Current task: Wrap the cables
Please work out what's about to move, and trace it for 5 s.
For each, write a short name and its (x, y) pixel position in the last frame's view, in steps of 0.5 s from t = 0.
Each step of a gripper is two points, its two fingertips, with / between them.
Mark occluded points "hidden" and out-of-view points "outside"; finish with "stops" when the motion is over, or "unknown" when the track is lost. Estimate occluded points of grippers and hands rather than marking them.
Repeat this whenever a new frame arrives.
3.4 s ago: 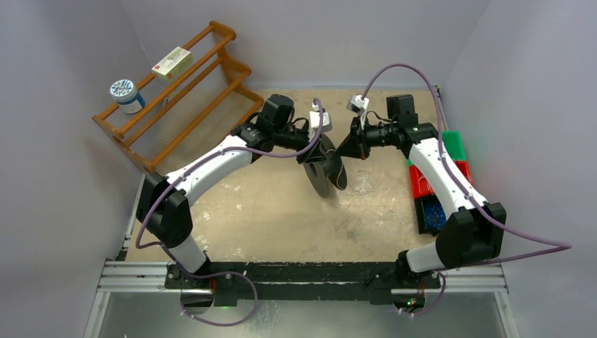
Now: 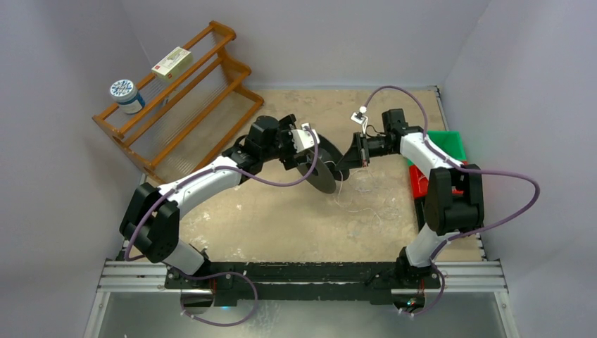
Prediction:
black spool: (323, 164) (323, 162) (323, 160) (321, 163) (321, 167) (321, 168) (321, 168) (313, 164) (307, 153) (302, 140) (302, 139)
thin white cable: (352, 204) (352, 204) (353, 204) (347, 194) (347, 184) (350, 184) (352, 186) (355, 187) (356, 187) (357, 187) (351, 182)
robot's left gripper: (294, 129)/(304, 155) (299, 123)/(310, 148) (299, 123)/(311, 149) (292, 124)/(305, 150) (306, 124)/(315, 152) (305, 119)/(304, 151) (318, 137)/(304, 162) (308, 158)/(301, 168) (295, 166)/(295, 167) (292, 148)/(292, 149) (293, 151)/(293, 152)
robot's right gripper: (335, 167)/(335, 167) (336, 167)/(336, 167) (336, 163)/(336, 163) (337, 174)/(337, 174) (335, 155)/(335, 155) (343, 163)/(343, 163) (346, 168)/(346, 168) (345, 171)/(345, 171) (344, 171)/(344, 171) (340, 174)/(340, 174) (342, 165)/(342, 165)

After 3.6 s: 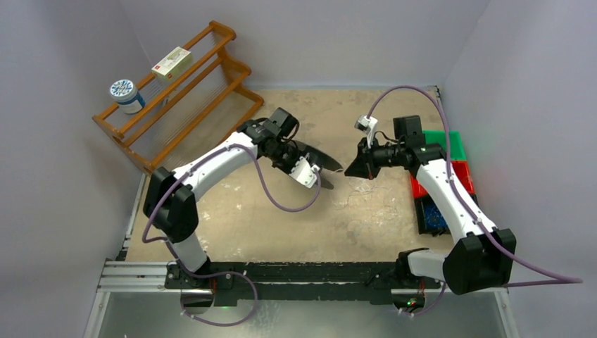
black spool: (312, 163) (306, 150) (300, 136) (303, 140) (308, 142) (311, 144) stops
thin white cable: (355, 188) (356, 187) (357, 187) (351, 183) (351, 189) (349, 194) (345, 192) (341, 187) stops
robot's left gripper: (302, 166)/(299, 169) (294, 159)/(294, 160) (293, 149)/(292, 149) (295, 153)/(294, 153) (299, 154)/(298, 155) stops

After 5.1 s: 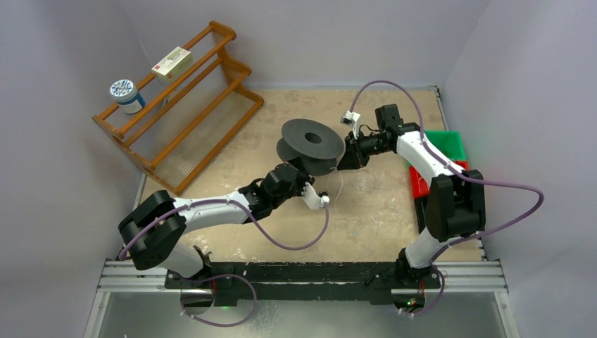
black spool: (311, 147) (311, 146) (312, 146) (305, 146) (299, 147) (293, 148) (287, 148) (280, 149) stops
thin white cable: (339, 187) (343, 184) (350, 179) (349, 180) (348, 181) (347, 181) (347, 182) (346, 182) stops
robot's left gripper: (301, 158)/(301, 159) (302, 158)/(302, 158) (303, 157)/(303, 157) (289, 160)/(289, 161) (280, 157)/(281, 158) (279, 155)/(282, 162) (280, 127)/(288, 151) (318, 154)/(316, 178) (320, 169)/(320, 170) (322, 163)/(322, 163) (320, 146)/(320, 147)
robot's right gripper: (337, 168)/(338, 166) (337, 166)/(337, 166) (339, 164)/(339, 164) (344, 161)/(344, 161) (344, 163)/(344, 163) (343, 162)/(343, 162) (338, 159)/(338, 159) (324, 161)/(324, 161) (322, 162)/(322, 162) (323, 165)/(324, 159) (325, 167)/(327, 157)

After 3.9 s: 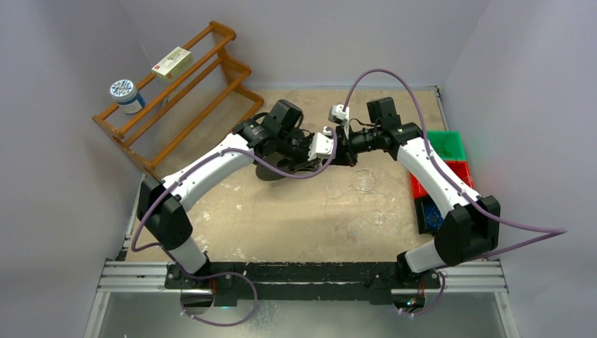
thin white cable: (345, 183) (344, 184) (342, 185) (341, 186) (340, 187) (338, 188) (337, 189) (335, 190) (334, 191) stops
robot's left gripper: (321, 168)/(320, 171) (322, 163)/(322, 164) (320, 146)/(320, 147) (320, 147)/(320, 148) (319, 149)/(319, 150) (310, 158)/(310, 158) (310, 141)/(312, 158) (328, 150)/(329, 161) (325, 159)/(325, 159) (321, 163)/(321, 164) (285, 158)/(287, 164)
robot's right gripper: (322, 162)/(322, 162) (323, 165)/(323, 159) (325, 167)/(327, 157) (322, 161)/(323, 157) (323, 156)/(323, 156) (336, 149)/(336, 149) (335, 155)/(335, 155) (332, 158)/(332, 158) (332, 156)/(332, 156) (335, 154)/(335, 154) (338, 147)/(338, 147)

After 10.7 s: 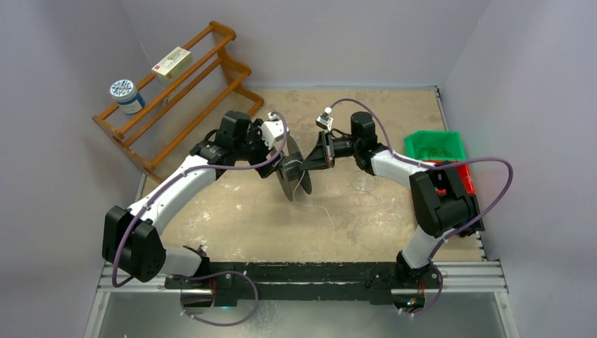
black spool: (292, 168) (291, 165) (290, 162) (289, 159) (287, 156) (286, 153) (285, 150) (284, 147) (283, 144) (282, 141) (281, 138)
thin white cable: (315, 205) (314, 204) (312, 203) (311, 203) (310, 202) (308, 201) (307, 200) (306, 199) (304, 198) stops
robot's left gripper: (267, 146)/(280, 167) (264, 147)/(277, 170) (263, 148)/(276, 170) (263, 147)/(277, 169) (257, 122)/(277, 142) (252, 117)/(274, 130) (254, 124)/(275, 137) (255, 127)/(275, 140) (261, 130)/(278, 141) (264, 131)/(277, 140) (267, 137)/(275, 142)
robot's right gripper: (299, 167)/(299, 167) (301, 174)/(301, 174) (297, 176)/(297, 176) (295, 170)/(295, 170) (291, 161)/(291, 161) (289, 149)/(289, 149) (283, 147)/(283, 147) (282, 152)/(282, 152) (277, 158)/(277, 158) (277, 156)/(277, 156) (282, 154)/(282, 154)

